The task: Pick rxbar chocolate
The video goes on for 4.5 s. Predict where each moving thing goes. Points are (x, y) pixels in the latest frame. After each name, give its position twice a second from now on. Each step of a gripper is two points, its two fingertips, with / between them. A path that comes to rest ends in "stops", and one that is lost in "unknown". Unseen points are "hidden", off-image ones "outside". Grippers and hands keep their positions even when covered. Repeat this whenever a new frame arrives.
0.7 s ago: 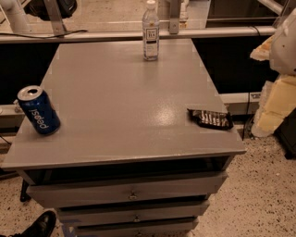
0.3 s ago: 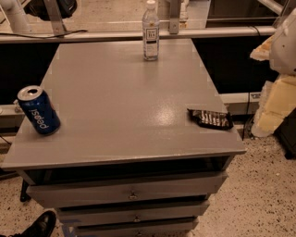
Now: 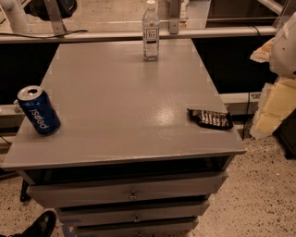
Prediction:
black rxbar chocolate bar: (210, 119) (210, 119) (210, 119) (210, 119) (210, 119) (210, 119) (211, 120) (208, 115) (202, 105) (198, 95)
robot gripper: (255, 136)/(252, 58) (245, 143)/(248, 73) (232, 146)/(238, 85) (218, 148)/(225, 95) (209, 142)/(218, 104) (205, 133)/(213, 111) (209, 127)/(212, 116) (205, 122)/(209, 111) (200, 111)/(204, 101) (196, 101)/(200, 92)

